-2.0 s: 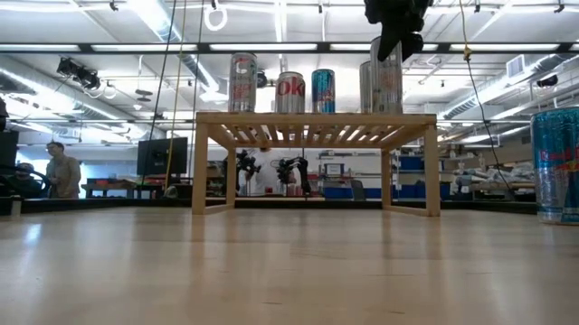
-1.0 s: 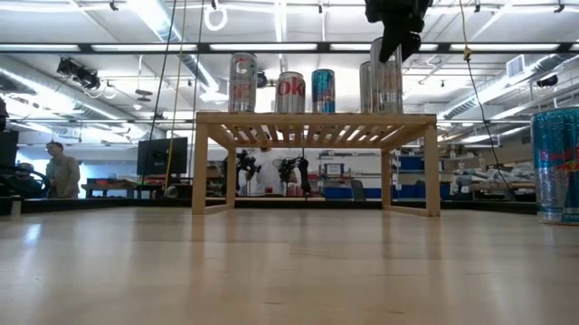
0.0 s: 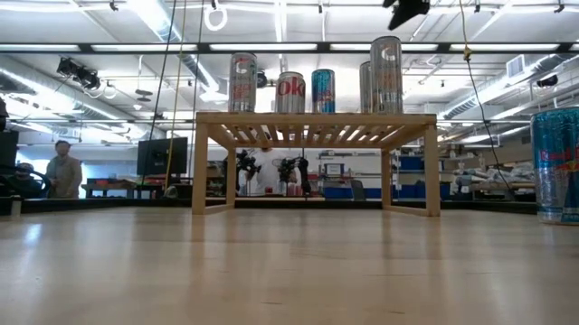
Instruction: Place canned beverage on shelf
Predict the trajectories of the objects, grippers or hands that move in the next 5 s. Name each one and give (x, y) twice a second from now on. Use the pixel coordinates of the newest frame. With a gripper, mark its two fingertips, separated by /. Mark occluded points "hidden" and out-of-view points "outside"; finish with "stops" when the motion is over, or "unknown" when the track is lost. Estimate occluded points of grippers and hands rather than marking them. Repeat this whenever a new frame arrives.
blue Red Bull can: (561, 166) (561, 166) (561, 166) (561, 166) (561, 166) (561, 166) (562, 166) (561, 157) (528, 116) (464, 93) (400, 69)
right gripper: (385, 7)/(390, 29) (416, 1)/(422, 9) (452, 26)/(469, 30) (489, 58)/(519, 61) (527, 90)/(570, 91) (539, 117)/(577, 117) (541, 138)/(577, 136) (538, 138)/(577, 134) (506, 97)/(556, 88) (446, 74)/(489, 69) (387, 51)/(421, 50)

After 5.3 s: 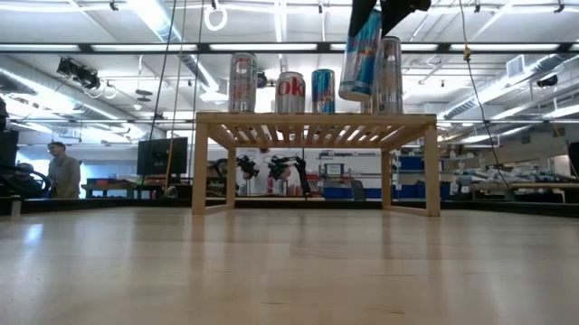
blue Red Bull can: (361, 55) (349, 64) (345, 67) (345, 70) stops
right gripper: (351, 37)/(381, 38) (340, 47)/(369, 48) (337, 49)/(364, 51) (337, 53)/(364, 57) (337, 56)/(364, 59) (337, 56)/(364, 60) (330, 52)/(361, 55) (325, 49)/(359, 51) (325, 42)/(356, 46) (344, 15)/(373, 10) outside

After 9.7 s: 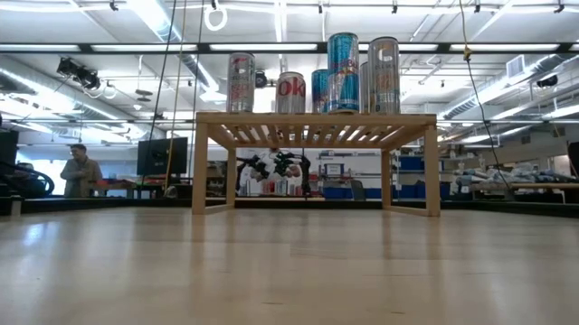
left gripper: outside outside (306, 27)/(309, 0) (322, 52)/(332, 23) (345, 63)/(355, 35) (355, 74)/(367, 50) (353, 83)/(367, 62) (346, 89)/(362, 70) outside outside outside

